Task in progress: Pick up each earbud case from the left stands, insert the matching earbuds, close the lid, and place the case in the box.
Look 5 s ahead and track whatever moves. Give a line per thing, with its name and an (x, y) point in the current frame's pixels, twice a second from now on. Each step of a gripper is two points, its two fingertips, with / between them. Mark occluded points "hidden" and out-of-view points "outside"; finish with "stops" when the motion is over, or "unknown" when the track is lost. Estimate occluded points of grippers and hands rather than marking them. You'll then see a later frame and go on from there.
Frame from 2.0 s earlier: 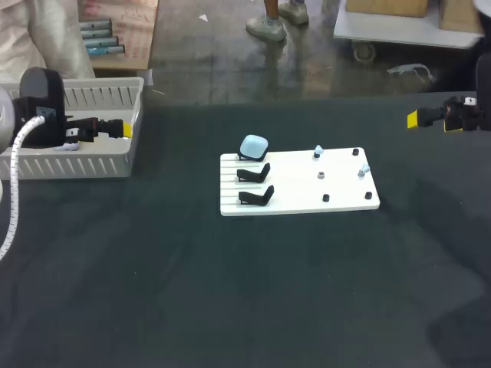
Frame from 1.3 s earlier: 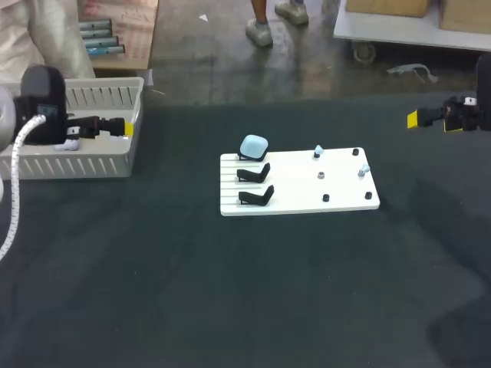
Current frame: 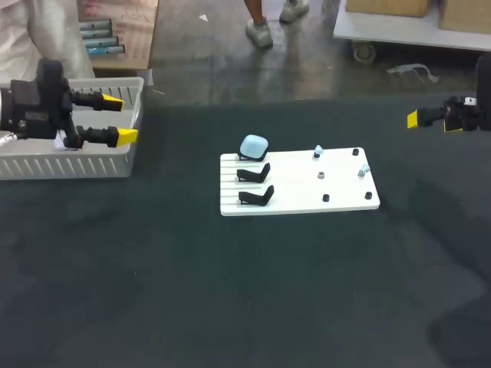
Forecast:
robot's left gripper: (123, 107)/(135, 134) (177, 110)/(182, 143) (219, 117)/(222, 147) (226, 121)/(232, 150) (226, 128)/(233, 157) (234, 134)/(240, 161) (240, 132)/(245, 159) (247, 139)/(250, 159) (250, 143)/(252, 157) (253, 145)/(255, 158) (254, 145)/(255, 156)

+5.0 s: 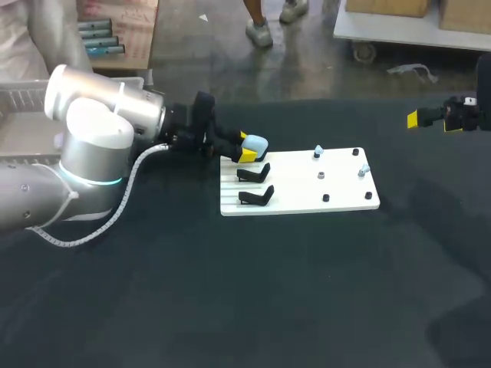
light blue earbud case: (254, 146) (254, 146) (253, 135) (254, 123) (265, 114) (285, 112) (294, 115) (296, 115) (283, 109) (272, 107) (272, 106)
robot's left gripper: (254, 145)/(255, 156) (254, 148)/(255, 155) (254, 146)/(255, 153) (253, 125)/(254, 132) (265, 116)/(266, 124) (285, 113)/(288, 121) (295, 118)/(297, 126) (297, 120)/(299, 128) (287, 114)/(289, 123) (275, 111)/(277, 119) (275, 110)/(276, 118)
robot's right gripper: (411, 124)/(446, 127) (411, 124)/(446, 127) (411, 124)/(446, 127) (411, 124)/(446, 127) (400, 126)/(435, 129) (352, 132)/(387, 130) (316, 126)/(349, 122) (306, 120)/(338, 117) (320, 113)/(353, 108) (352, 138)/(389, 132) (360, 152)/(401, 142)

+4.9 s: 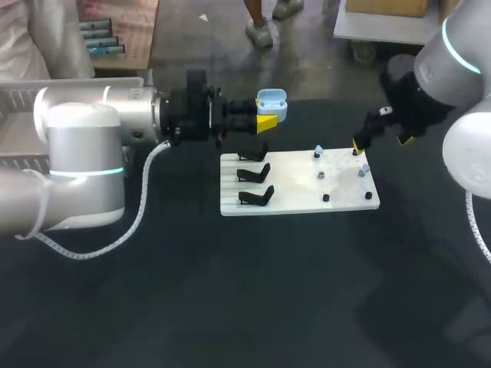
robot's right gripper: (360, 150)/(400, 141) (362, 162)/(404, 147) (358, 168)/(400, 151) (351, 183)/(390, 164) (351, 180)/(385, 165) (362, 176)/(380, 168) (360, 176)/(378, 169) (361, 175)/(376, 169) (363, 174)/(372, 170) (365, 167)/(372, 164) (357, 155)/(365, 151)

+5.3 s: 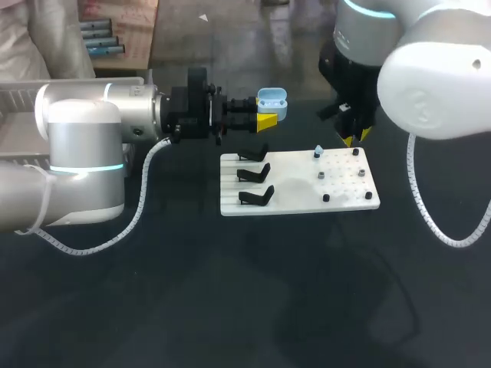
light blue earbud: hidden hidden (331, 123) (325, 126) (317, 117) (300, 96) (287, 94) (277, 94) (277, 95) stops
robot's right gripper: (350, 142)/(357, 138) (345, 136)/(353, 132) (328, 127)/(338, 126) (323, 128)/(332, 131) (318, 122)/(326, 126) (297, 94)/(305, 97) (281, 86)/(290, 89) (276, 93)/(285, 96) (274, 96)/(283, 98) stops

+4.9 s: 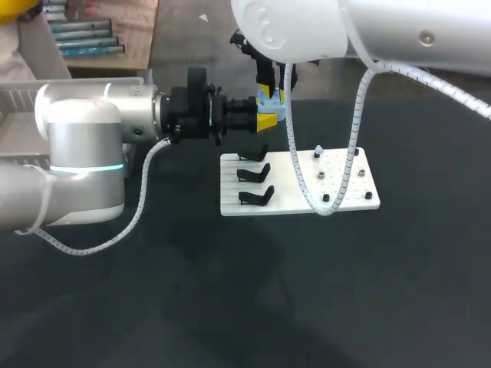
robot's right gripper: (275, 97)/(283, 100) (275, 98)/(284, 100) (276, 98)/(284, 101) (276, 100)/(284, 102) (275, 102)/(284, 105) (274, 102)/(285, 105) (261, 86)/(288, 93) (276, 102)/(331, 108) (289, 107)/(343, 117) (312, 101)/(360, 118) (318, 123)/(362, 138)

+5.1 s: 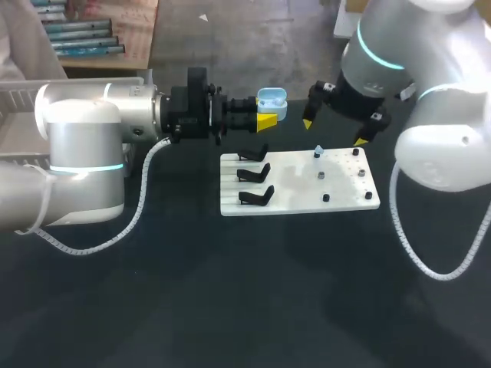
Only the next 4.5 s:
robot's right gripper: (313, 126)/(357, 141) (301, 141)/(343, 155) (309, 148)/(339, 160) (311, 151)/(331, 159) (311, 152)/(328, 159) (313, 151)/(328, 158) (313, 151)/(325, 156) (315, 153)/(324, 157) (315, 151)/(322, 154) (318, 142)/(325, 145)

